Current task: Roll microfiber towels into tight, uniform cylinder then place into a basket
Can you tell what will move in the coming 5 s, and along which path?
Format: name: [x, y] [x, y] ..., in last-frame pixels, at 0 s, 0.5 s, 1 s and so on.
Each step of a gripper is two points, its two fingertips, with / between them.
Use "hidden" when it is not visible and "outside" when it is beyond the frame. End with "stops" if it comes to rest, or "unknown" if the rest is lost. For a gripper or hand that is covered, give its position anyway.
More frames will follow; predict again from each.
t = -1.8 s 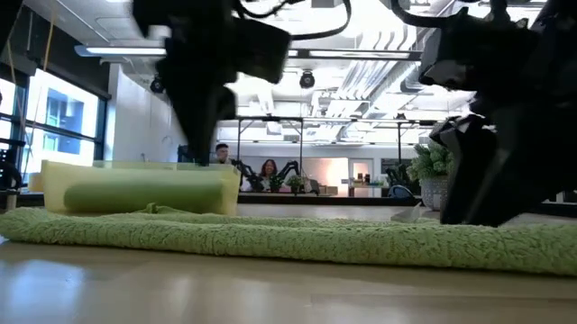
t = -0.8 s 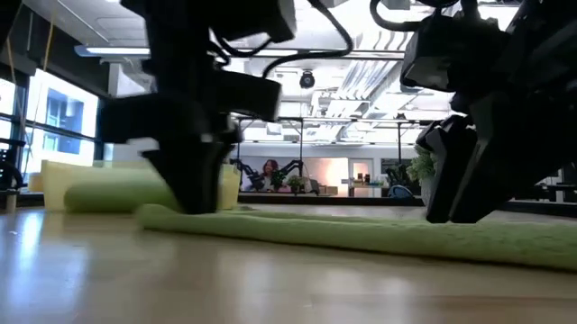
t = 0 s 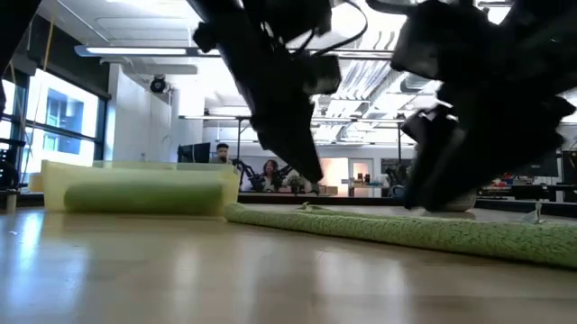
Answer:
green microfiber towel: [422, 232] [422, 232] [413, 231] [399, 227] stops
left gripper: [314, 183]/[320, 178] [297, 202]/[304, 199] [268, 215]/[274, 213] [286, 193]/[291, 191] [289, 146]/[295, 143] [288, 165]/[313, 155] [325, 199]/[355, 178] [331, 236]/[363, 208] [332, 245]/[342, 226] [330, 246]/[335, 230] [323, 246]/[328, 230]
right gripper: [430, 210]/[409, 207] [521, 227]/[480, 223] [472, 216]/[440, 214] [460, 209]/[433, 209] [506, 181]/[470, 183] [520, 176]/[482, 179] [523, 178]/[484, 181] [524, 180]/[486, 183] [529, 176]/[486, 177] [553, 204]/[495, 193] [552, 237]/[492, 213]

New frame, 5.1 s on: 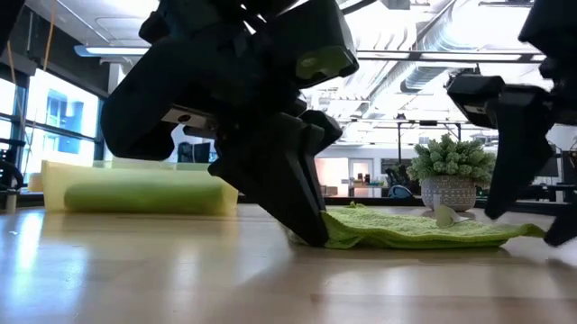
green microfiber towel: [396, 227] [396, 227] [392, 225] [389, 224] [384, 222] [378, 221] [373, 210] [357, 203] [341, 210] [338, 212] [334, 216]
left gripper: [322, 246]/[326, 230] [322, 246]/[326, 230] [330, 243]/[334, 229] [339, 240]/[342, 228] [345, 238]/[349, 227] [342, 236]/[346, 225] [327, 212]/[332, 203] [306, 197]/[312, 190] [276, 212]/[282, 208] [272, 213]/[278, 209] [270, 214]/[275, 210]
right gripper: [550, 243]/[491, 217] [544, 222]/[491, 204] [529, 228]/[480, 208] [515, 234]/[469, 211] [502, 238]/[460, 215] [489, 232]/[455, 214] [466, 206]/[451, 187] [428, 189]/[430, 171] [413, 193]/[408, 181] [426, 180]/[401, 179] [424, 190]/[397, 183]

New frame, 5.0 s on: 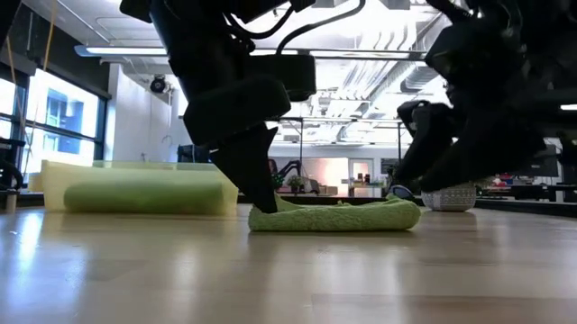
green microfiber towel: [334, 216] [333, 218] [331, 218] [331, 218] [331, 218] [328, 217] [323, 217] [319, 216] stops
left gripper: [270, 214]/[275, 210] [268, 215]/[273, 211] [266, 201]/[272, 197] [255, 180]/[264, 174] [257, 217]/[267, 203] [257, 230]/[265, 215] [254, 227]/[260, 215] [252, 224]/[256, 216] stops
right gripper: [424, 190]/[397, 183] [417, 233]/[394, 211] [407, 231]/[399, 213] [402, 228]/[399, 216] [401, 227]/[398, 215] [396, 225]/[394, 214] [389, 221]/[387, 211] [384, 218]/[381, 207] [390, 218]/[377, 201] [395, 219]/[372, 194] [390, 218]/[381, 192]

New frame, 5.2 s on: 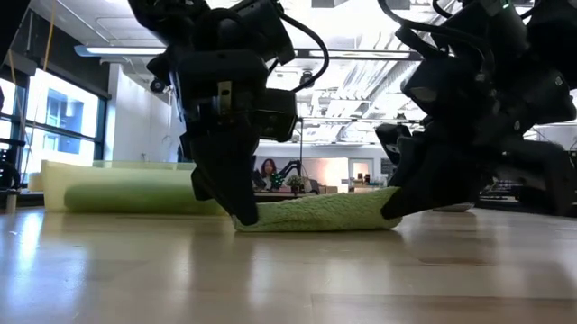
green microfiber towel: [318, 213] [317, 211] [315, 209] [314, 209] [315, 212] [314, 212] [311, 214] [308, 213] [304, 209] [300, 199] [300, 200]
left gripper: [249, 224]/[253, 216] [261, 210]/[266, 203] [274, 196]/[279, 190] [277, 197]/[282, 191] [269, 215]/[272, 209] [269, 215]/[272, 209] [270, 213]/[274, 207] [275, 199]/[281, 194] [274, 183]/[279, 177] [262, 181]/[270, 175] [257, 190]/[264, 185]
right gripper: [385, 217]/[389, 193] [380, 216]/[381, 198] [375, 214]/[373, 204] [372, 208]/[369, 203] [377, 189]/[369, 183] [391, 165]/[367, 160] [369, 222]/[356, 202] [363, 223]/[357, 205] [356, 215]/[356, 204] [345, 190]/[345, 183] [349, 187]/[348, 180]

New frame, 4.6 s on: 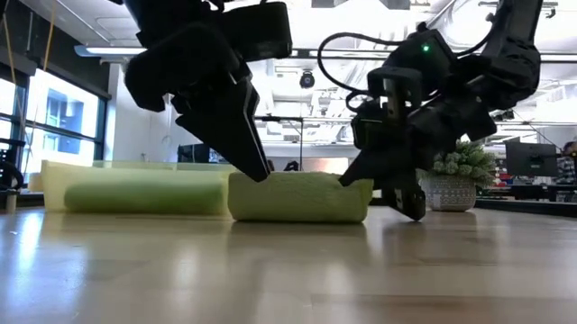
green microfiber towel: [299, 197] [301, 200] [302, 204] [303, 206] [303, 207] [302, 209] [301, 212] [301, 209] [306, 207] [312, 208] [319, 208]
left gripper: [260, 181]/[268, 175] [256, 193]/[264, 187] [253, 205]/[259, 200] [250, 214]/[256, 210] [250, 214]/[256, 210] [250, 214]/[256, 210] [252, 216]/[258, 211] [244, 201]/[250, 196] [250, 188]/[256, 183] [262, 180]/[268, 174] [274, 171]/[280, 165]
right gripper: [343, 184]/[343, 178] [350, 187]/[349, 180] [358, 190]/[355, 182] [364, 180]/[356, 174] [354, 185]/[338, 175] [351, 217]/[331, 197] [348, 224]/[332, 205] [338, 221]/[335, 206] [342, 218]/[341, 205] [348, 215]/[346, 204] [355, 212]/[351, 204]

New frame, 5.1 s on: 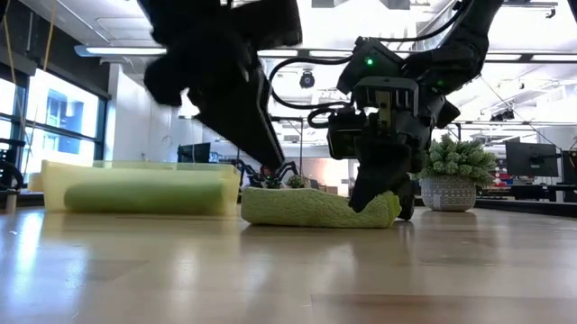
green microfiber towel: [320, 208] [320, 210] [316, 211] [290, 210] [290, 209] [290, 209] [290, 209] [290, 209] [287, 212] [287, 212] [290, 209]
left gripper: [276, 169]/[282, 163] [270, 226]/[278, 204] [270, 224]/[273, 210] [243, 220]/[247, 210] [243, 220]/[246, 209] [243, 220]/[247, 209] [243, 221]/[247, 210] [243, 221]/[247, 210] [243, 221]/[247, 210] [245, 221]/[249, 210] [244, 177]/[246, 155]
right gripper: [356, 212]/[352, 203] [356, 212]/[352, 204] [356, 211]/[352, 202] [360, 195]/[351, 184] [368, 197]/[349, 183] [361, 198]/[340, 182] [355, 199]/[332, 181] [366, 177]/[338, 169] [343, 216]/[325, 195] [338, 229]/[331, 203] [344, 223]/[339, 205]

